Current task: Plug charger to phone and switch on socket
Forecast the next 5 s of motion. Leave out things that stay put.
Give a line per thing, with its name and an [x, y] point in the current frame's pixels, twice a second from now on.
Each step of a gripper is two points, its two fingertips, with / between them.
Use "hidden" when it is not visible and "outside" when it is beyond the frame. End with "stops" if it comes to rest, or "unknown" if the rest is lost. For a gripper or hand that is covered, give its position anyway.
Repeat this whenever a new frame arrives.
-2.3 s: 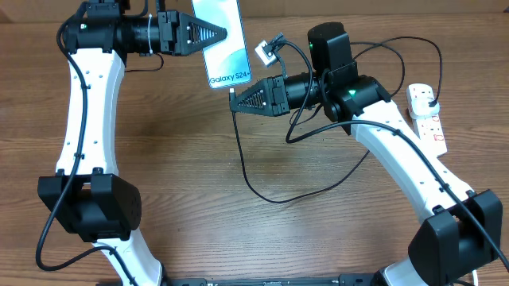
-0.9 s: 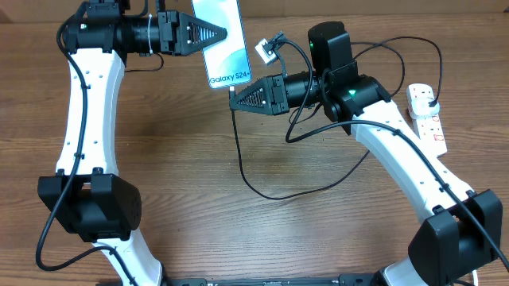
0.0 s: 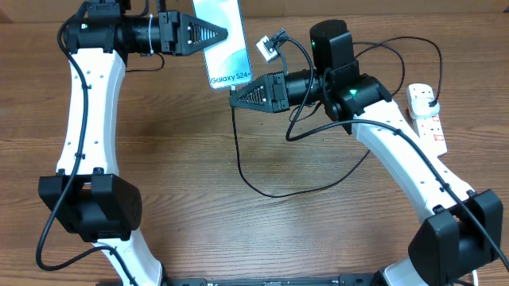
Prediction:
Galaxy S24+ phone: [222, 40] [224, 41] [225, 41] [227, 41] [202, 55] [183, 64] [181, 66] [178, 68] [178, 68] [178, 68] [195, 60]
black charger cable: [346, 115] [346, 115] [346, 116] [348, 117] [353, 127] [357, 135] stops
robot's left gripper: [230, 35]/[230, 35] [232, 36]/[232, 36] [232, 36]/[232, 36] [236, 37]/[236, 37] [199, 51]/[200, 51] [179, 62]/[179, 62] [178, 63]/[178, 63] [178, 64]/[178, 64] [178, 65]/[178, 64] [178, 65]/[178, 65] [192, 57]/[192, 57]
robot's right gripper: [234, 101]/[234, 101] [234, 102]/[234, 102] [235, 100]/[236, 100] [236, 99]/[237, 99] [251, 134]/[251, 134] [255, 174]/[258, 174] [250, 177]/[275, 180] [255, 174]/[286, 175] [258, 181]/[273, 181] [263, 183]/[267, 183] [260, 180]/[260, 180]

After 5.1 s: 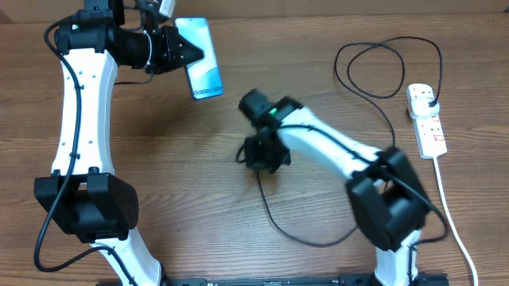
Galaxy S24+ phone: [198, 58] [214, 48] [218, 48] [223, 48] stops
black charger cable: [360, 136] [352, 121] [348, 120] stops
robot's left gripper: [203, 53]/[204, 53] [221, 44]/[221, 44] [223, 44]/[223, 44] [231, 47]/[231, 47] stops
robot's right gripper: [259, 168]/[259, 168] [250, 124]/[250, 124] [239, 120]/[239, 120] [239, 119]/[239, 119] [235, 124]/[235, 124] [235, 121]/[235, 121] [238, 117]/[238, 117] stops

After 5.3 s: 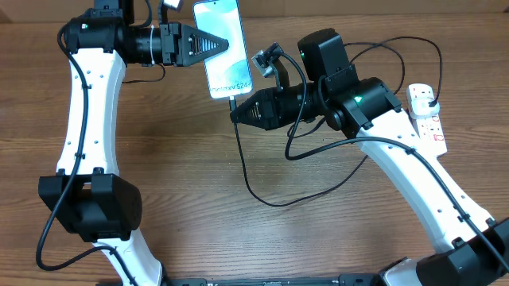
Galaxy S24+ phone: [223, 48] [220, 46] [220, 46] [220, 46] [214, 47] [187, 50] [171, 58] [150, 65] [142, 69] stops
robot's left gripper: [231, 46]/[231, 46] [229, 45]/[229, 45] [228, 45]/[228, 45] [228, 45]/[228, 45] [225, 42]/[225, 42] [188, 48]/[188, 48] [174, 54]/[174, 54] [149, 62]/[150, 62] [138, 67]/[139, 67] stops
robot's right gripper: [236, 116]/[236, 116] [235, 113]/[235, 113] [235, 111]/[235, 111] [235, 109]/[235, 109] [243, 112]/[243, 112] [252, 157]/[252, 157] [232, 147]/[256, 150] [226, 113]/[245, 114] [206, 122]/[224, 121] [217, 125]/[225, 124] [222, 124]/[226, 123]

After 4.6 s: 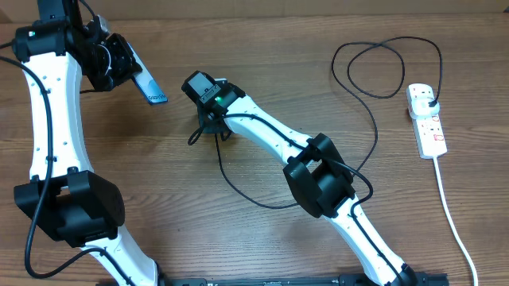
Galaxy S24+ phone: [142, 70] [142, 70] [145, 67] [161, 50] [171, 36] stops
black charger cable: [340, 120] [340, 120] [341, 120] [341, 119] [335, 112] stops
robot's left gripper: [138, 68]/[138, 67] [138, 68]/[138, 68] [138, 68]/[138, 68] [171, 40]/[171, 39] [178, 26]/[178, 25] stops
robot's right gripper: [217, 124]/[224, 124] [221, 123]/[226, 123] [221, 121]/[222, 121] [231, 98]/[231, 98] [214, 87]/[214, 87] [198, 95]/[198, 95] [203, 97]/[203, 97] [208, 91]/[208, 91] [196, 94]/[196, 94] [196, 96]/[196, 96] [203, 90]/[203, 90]

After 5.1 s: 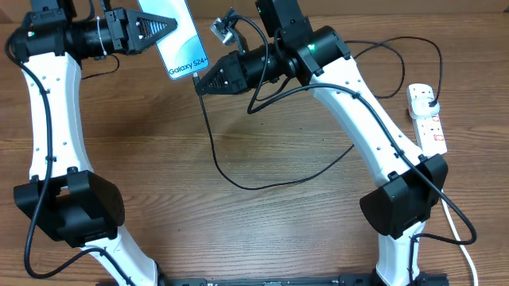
Galaxy S24+ phone: [172, 32] [176, 32] [178, 32] [181, 32] [178, 32] [165, 30] [153, 30] stops
black charger cable: [333, 110] [332, 110] [334, 110] [336, 110] [338, 112] [345, 121] [356, 136] [363, 138] stops
robot's left gripper: [179, 25]/[179, 25] [184, 25]/[184, 25] [184, 25]/[184, 25] [186, 25]/[186, 25] [190, 25]/[190, 25] [161, 25]/[161, 25] stops
robot's right gripper: [202, 91]/[202, 91] [201, 92]/[201, 92] [207, 88]/[207, 88] [206, 87]/[206, 87] [212, 91]/[212, 91] [234, 130]/[234, 130] [245, 177]/[245, 177] [274, 182]/[277, 182] [265, 188]/[301, 189] [282, 163]/[318, 167] [274, 164]/[303, 167]

